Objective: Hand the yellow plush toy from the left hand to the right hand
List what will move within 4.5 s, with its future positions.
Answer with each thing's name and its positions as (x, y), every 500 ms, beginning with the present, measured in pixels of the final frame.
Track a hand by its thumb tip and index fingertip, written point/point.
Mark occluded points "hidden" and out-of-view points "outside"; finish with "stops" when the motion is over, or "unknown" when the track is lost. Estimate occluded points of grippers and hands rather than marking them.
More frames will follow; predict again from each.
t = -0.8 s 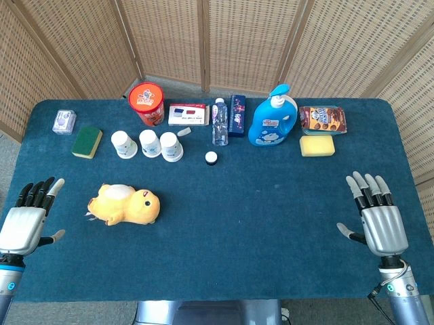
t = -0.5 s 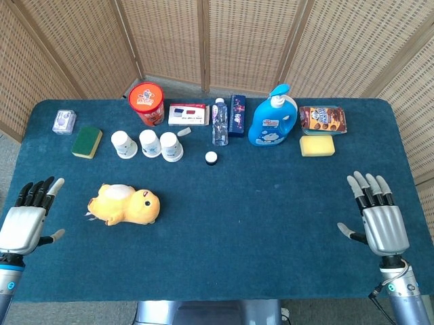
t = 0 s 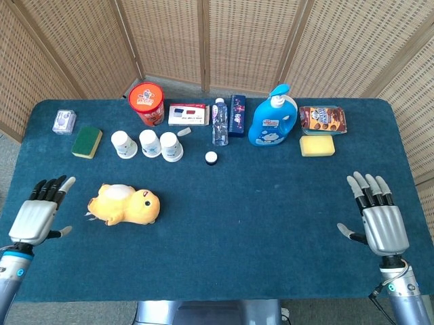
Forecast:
yellow plush toy: (124, 204) (126, 205) (129, 205) (140, 204) (175, 207) (211, 213) (233, 218) (240, 221) (240, 223) (250, 223)
left hand: (71, 227)/(74, 178) (92, 222)/(101, 182) (109, 218)/(123, 185) (120, 217)/(134, 183) (155, 217)/(174, 184) (190, 221)/(209, 191) (211, 226)/(230, 196) (218, 227)/(237, 199) (214, 230)/(234, 201) (189, 219)/(207, 173)
right hand: (338, 225)/(349, 177) (337, 225)/(347, 177) (335, 226)/(344, 178) (323, 231)/(331, 181) (289, 239)/(289, 186) (265, 244)/(258, 191) (254, 245)/(244, 192) (249, 244)/(240, 204) (245, 242)/(241, 216) (252, 239)/(248, 215)

